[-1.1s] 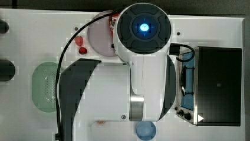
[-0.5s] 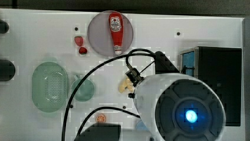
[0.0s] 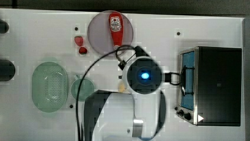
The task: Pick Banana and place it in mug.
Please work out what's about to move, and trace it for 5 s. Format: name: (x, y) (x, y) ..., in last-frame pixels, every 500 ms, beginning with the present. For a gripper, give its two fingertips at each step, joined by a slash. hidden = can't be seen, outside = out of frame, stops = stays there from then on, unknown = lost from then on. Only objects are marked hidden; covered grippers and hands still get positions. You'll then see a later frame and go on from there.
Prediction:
yellow peeled banana: (128, 86) (128, 86) (128, 86) (128, 86) (131, 85) (125, 85) (96, 91) (71, 96) (70, 94) hidden hidden
gripper: (141, 86)/(125, 70) (136, 89)/(124, 78) (135, 89)/(122, 81) (130, 85)/(123, 81) (134, 93)/(127, 88) (136, 81)/(129, 76) (108, 88)/(100, 84) (68, 102)/(62, 97) (72, 96)/(66, 91) (83, 101)/(71, 89) (88, 99)/(76, 86)

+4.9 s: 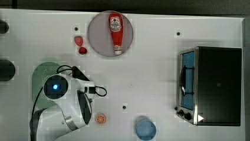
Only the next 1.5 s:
gripper: (86, 98)/(74, 85) (101, 97)/(88, 80) (138, 92)/(123, 67) (160, 106)/(145, 82)

